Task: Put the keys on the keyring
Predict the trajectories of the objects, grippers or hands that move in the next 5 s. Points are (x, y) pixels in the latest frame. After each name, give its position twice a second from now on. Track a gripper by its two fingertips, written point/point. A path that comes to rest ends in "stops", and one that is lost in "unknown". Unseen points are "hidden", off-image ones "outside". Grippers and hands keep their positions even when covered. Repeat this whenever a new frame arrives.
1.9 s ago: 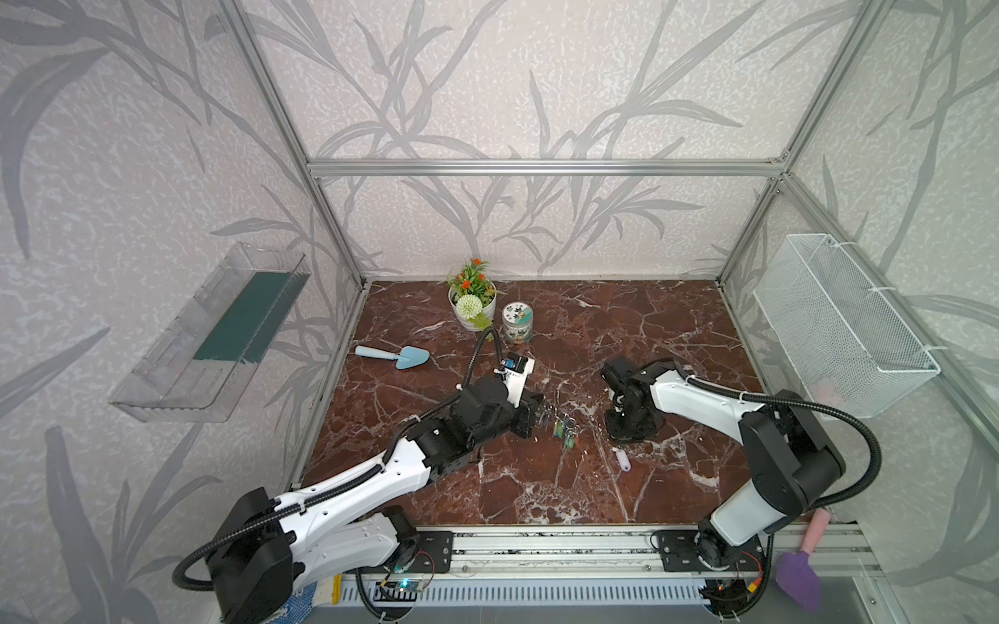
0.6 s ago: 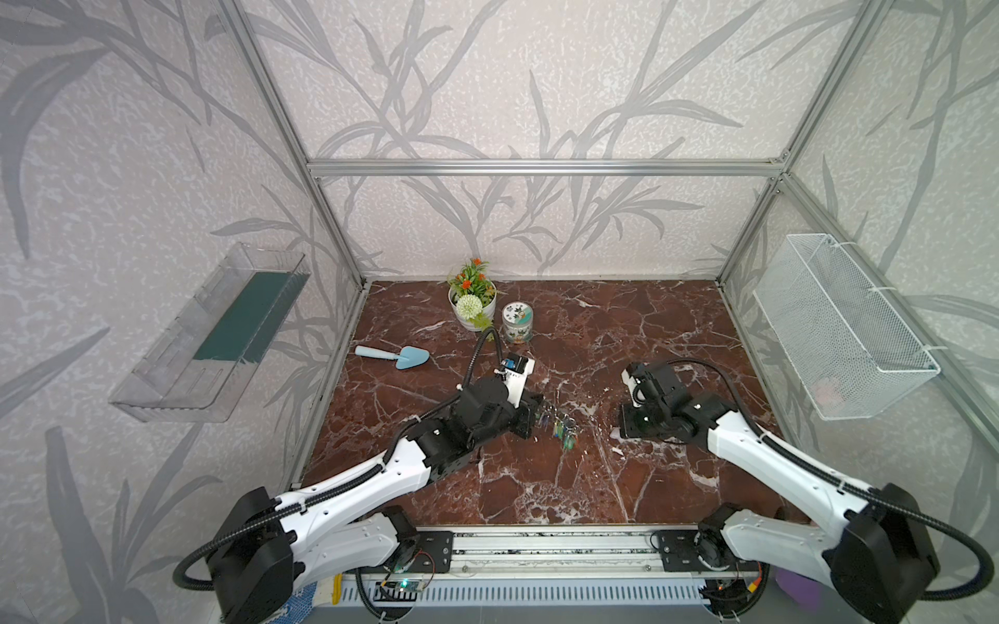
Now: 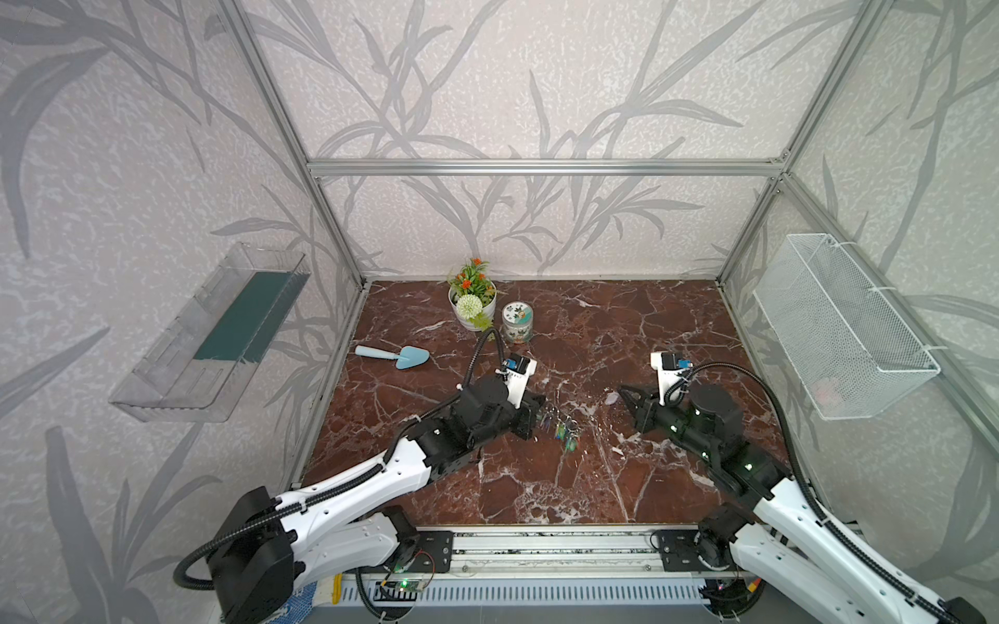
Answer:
key with pale tag: (612, 396) (606, 393) (605, 397) (591, 392) (602, 412) (607, 425) (607, 426) hidden hidden hidden hidden
right gripper: (618, 387)/(618, 392) (607, 387)/(607, 392) (605, 388)/(605, 393) (588, 384)/(588, 389) (599, 404)/(599, 409) (604, 417)/(605, 422) (604, 418)/(606, 423) (605, 416)/(607, 422) (606, 416)/(607, 422) stops

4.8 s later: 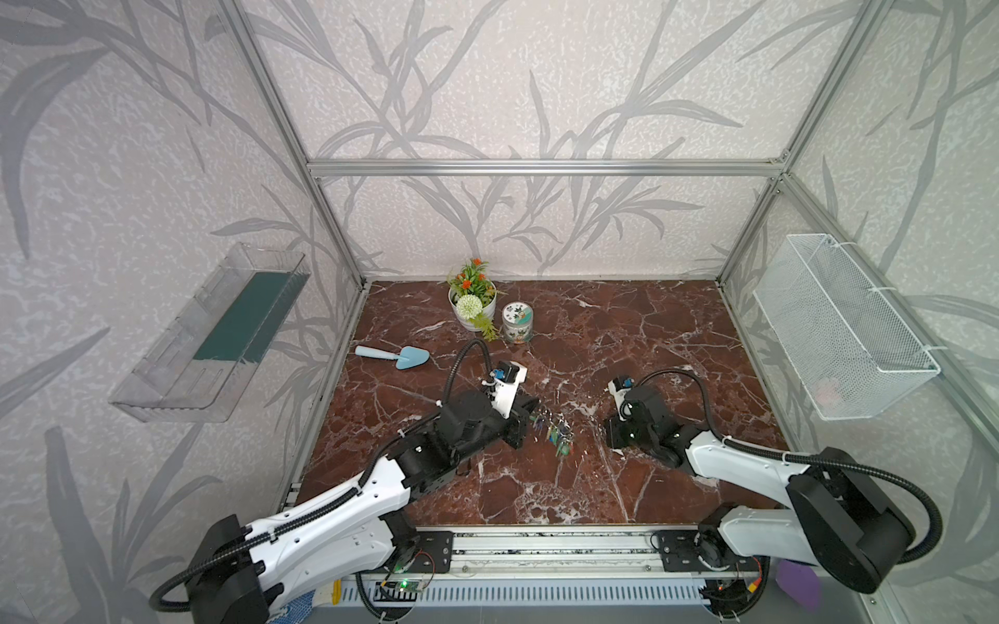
large keyring with colored tagged keys: (554, 429) (553, 429) (553, 429) (553, 429) (545, 429) (535, 429) stops
left gripper: (539, 399)/(537, 406) (539, 399)/(537, 406) (540, 399)/(539, 406) (540, 399)/(539, 406) (532, 399)/(530, 406) (521, 399)/(520, 406) stops
right gripper: (606, 421)/(607, 429) (602, 423)/(605, 431) (599, 424)/(602, 432) (584, 426)/(587, 433) (579, 431)/(584, 441) (578, 437)/(585, 449) (578, 442)/(587, 451) (579, 448)/(590, 454) stops

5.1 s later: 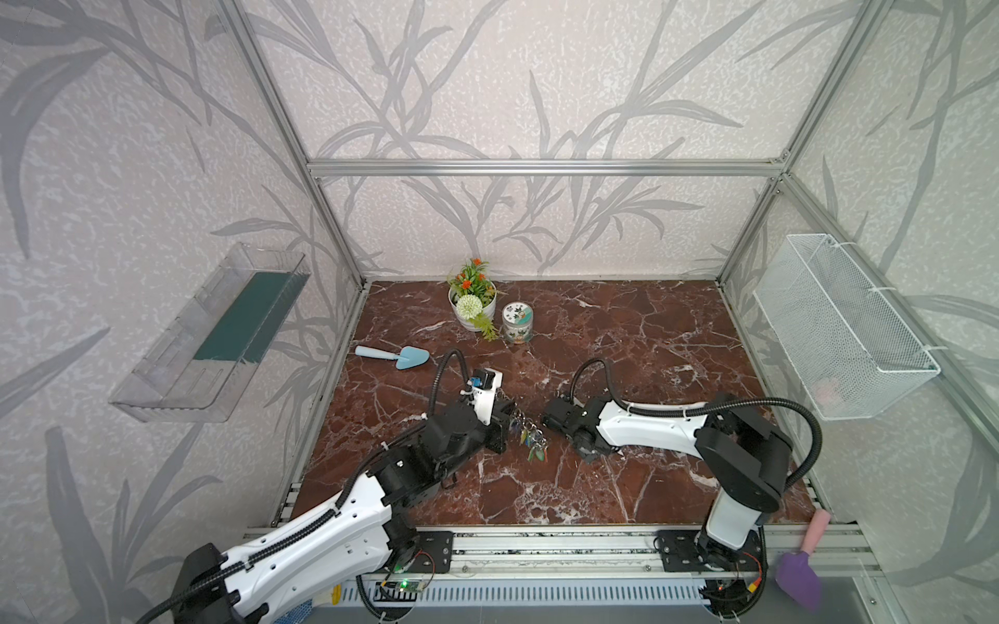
right gripper: (584, 452)/(595, 456) (584, 451)/(595, 454) (585, 445)/(596, 448) (585, 439)/(596, 441) (593, 430)/(603, 434) (598, 431)/(606, 435) (597, 430)/(604, 434) (596, 427)/(604, 432) (605, 430)/(612, 436) (601, 429)/(607, 435) (596, 427)/(602, 434)

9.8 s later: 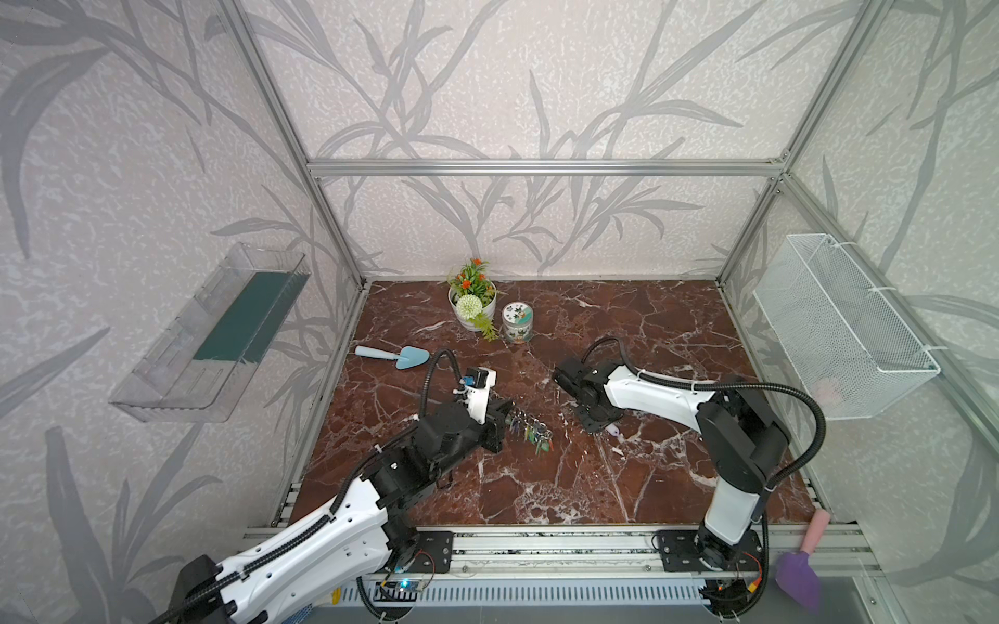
large keyring with colored tagged keys: (529, 427) (529, 428) (529, 428) (529, 429) (529, 429) (529, 429) (533, 429) (540, 430) (550, 432) (569, 439) (574, 445)
key with pale tag: (610, 427) (610, 427) (610, 426) (610, 426) (610, 426) (611, 426) (608, 418) (601, 406) (594, 396) (583, 407) (574, 416)
left gripper: (512, 402)/(510, 409) (513, 402)/(511, 409) (513, 402)/(511, 409) (514, 402)/(512, 409) (514, 402)/(512, 409) (514, 402)/(512, 409) (518, 403)/(517, 409) (526, 403)/(524, 410) (537, 405)/(535, 411) (557, 412)/(555, 417) (564, 415)/(563, 420)
right gripper: (590, 429)/(601, 426) (590, 429)/(601, 425) (590, 429)/(602, 425) (590, 429)/(602, 424) (591, 428)/(602, 423) (592, 427)/(599, 423) (592, 416)/(597, 415) (594, 401)/(596, 402) (594, 388)/(594, 392) (583, 401)/(583, 405) (576, 408)/(576, 413)

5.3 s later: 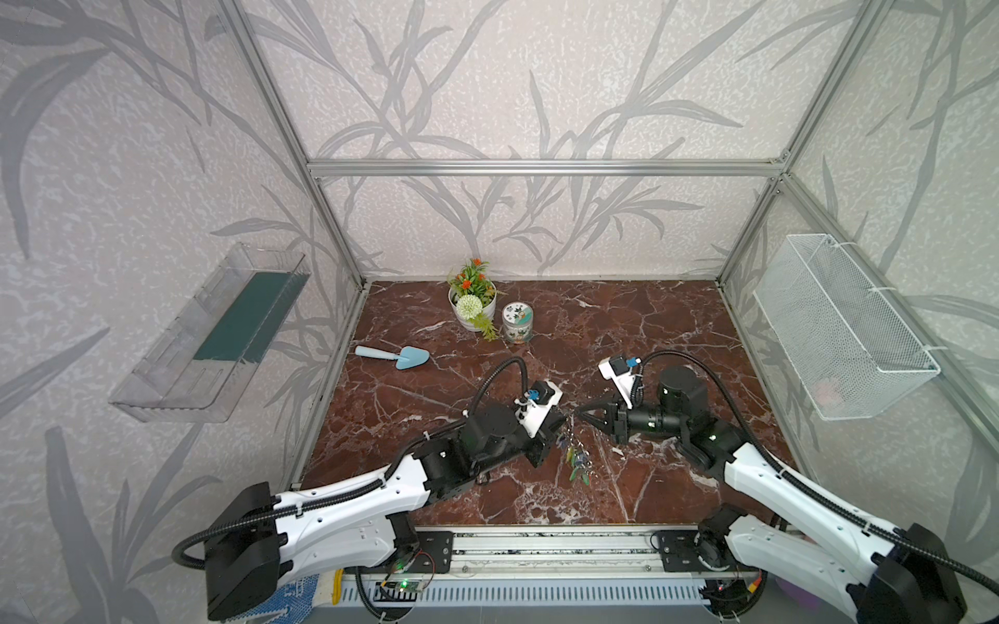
large keyring with colored tagged keys: (574, 448) (568, 448) (565, 445) (566, 441) (570, 432) (576, 419) (581, 409) stops
key with pale tag: (571, 420) (570, 420) (565, 418) (566, 417) (573, 411) (583, 403) (592, 396) stops
left gripper: (567, 417)/(565, 421) (565, 415)/(564, 420) (562, 410)/(560, 415) (564, 406)/(563, 411) (570, 397)/(569, 402) (579, 385)/(578, 390) (587, 376)/(587, 381) stops
right gripper: (573, 410)/(573, 415) (573, 409)/(573, 413) (567, 409)/(567, 413) (568, 405)/(569, 411) (578, 398)/(579, 405) (595, 388)/(596, 397) (610, 379)/(610, 389) (613, 374)/(610, 387) (596, 383)/(598, 394) (596, 377)/(598, 388) (595, 374)/(598, 387)

